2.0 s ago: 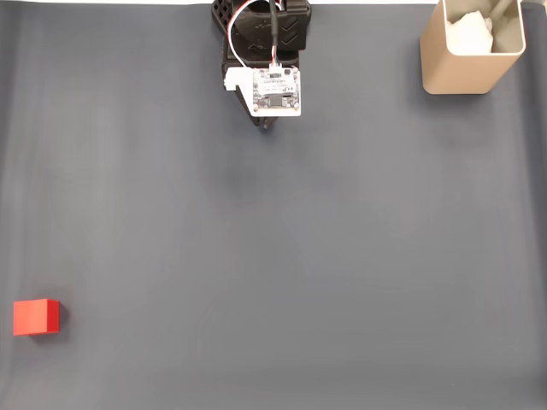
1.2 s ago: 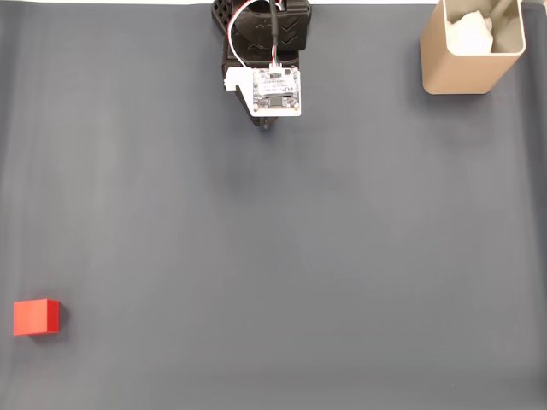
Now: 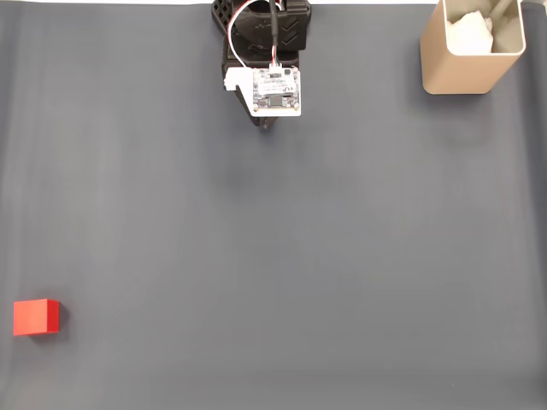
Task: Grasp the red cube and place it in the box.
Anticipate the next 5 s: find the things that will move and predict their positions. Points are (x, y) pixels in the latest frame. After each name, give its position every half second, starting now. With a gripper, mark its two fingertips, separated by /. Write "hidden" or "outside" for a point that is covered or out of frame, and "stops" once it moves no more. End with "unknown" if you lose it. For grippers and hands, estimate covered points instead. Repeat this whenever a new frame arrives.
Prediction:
black robot gripper: (257, 125)/(266, 127) (259, 139)/(268, 142) (263, 163)/(273, 164) (254, 181)/(264, 182) (244, 198)/(256, 200) (167, 230)/(177, 236) (80, 254)/(88, 263) (18, 264)/(27, 278) (16, 264)/(24, 277) (15, 269)/(42, 293) (11, 277)/(62, 315)

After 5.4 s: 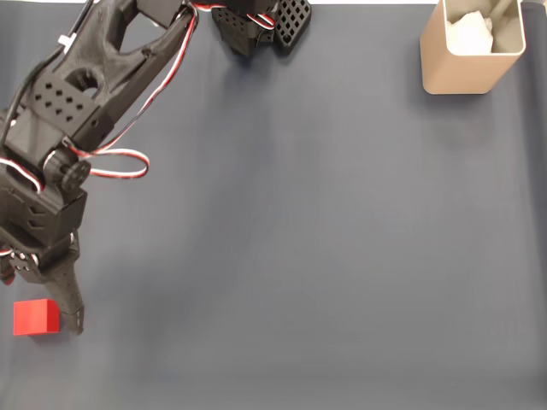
red cube: (36, 317) (36, 317) (36, 317) (36, 317) (36, 317) (26, 316) (16, 313) (12, 313) (11, 313) (10, 313) (22, 306)
black robot gripper: (8, 283)/(78, 332) (1, 289)/(60, 339) (0, 292)/(62, 342) (4, 293)/(72, 337) (4, 295)/(73, 339) (3, 296)/(52, 330) (3, 296)/(38, 325) (3, 296)/(33, 321) (3, 296)/(32, 323) (3, 297)/(31, 324) (13, 293)/(44, 319)

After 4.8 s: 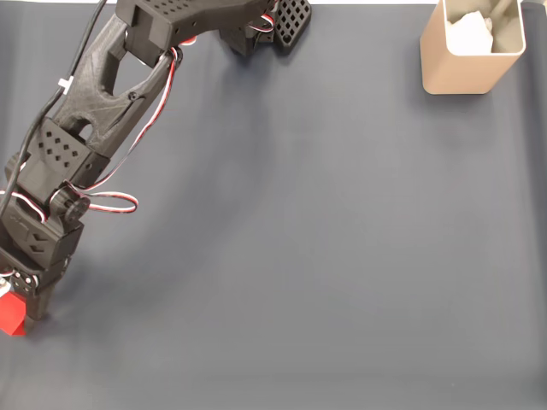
red cube: (9, 313) (41, 296) (79, 277) (188, 229) (304, 176) (392, 121) (448, 68) (481, 20) (485, 3) (489, 1) (496, 6)
black robot gripper: (3, 297)/(31, 325) (30, 286)/(63, 309) (62, 273)/(101, 291) (166, 228)/(213, 238) (279, 182)/(329, 175) (374, 132)/(413, 110) (438, 80)/(464, 52) (478, 32)/(493, 6) (484, 13)/(493, 0) (489, 9)/(497, 0) (496, 17)/(504, 0)

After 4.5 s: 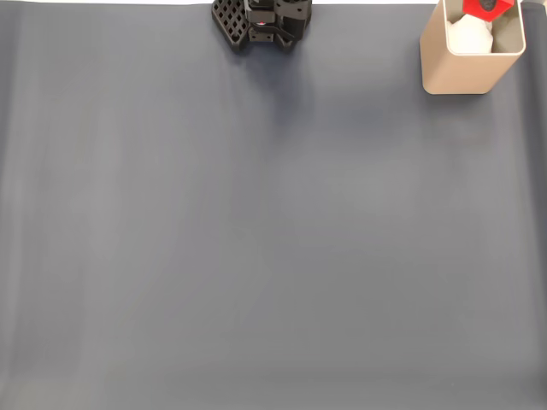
red cube: (489, 1) (496, 6) (500, 6) (502, 1) (492, 10) (467, 44) (467, 44) (467, 44) (467, 44) hidden hidden
black robot gripper: (489, 9)/(497, 0) (496, 17)/(504, 0) (501, 18)/(507, 0) (502, 11)/(507, 0) (501, 12)/(504, 0) (501, 14)/(504, 0) (501, 14)/(504, 0) (501, 23)/(506, 3) (489, 57)/(496, 46) (405, 136)/(414, 130) (320, 159)/(330, 157)

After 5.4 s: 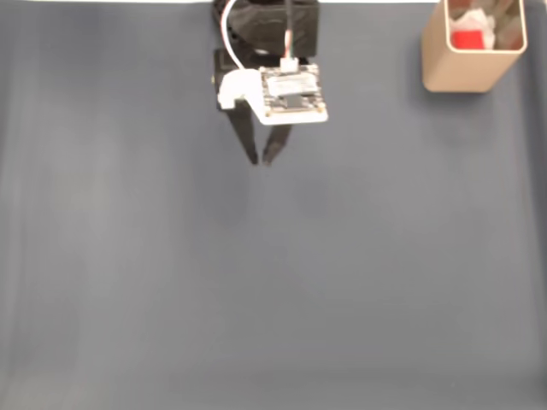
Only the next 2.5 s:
black robot gripper: (255, 164)/(266, 165) (241, 149)/(251, 151) (243, 142)/(252, 144) (243, 129)/(251, 132) (254, 125)/(262, 127) (254, 125)/(262, 127)

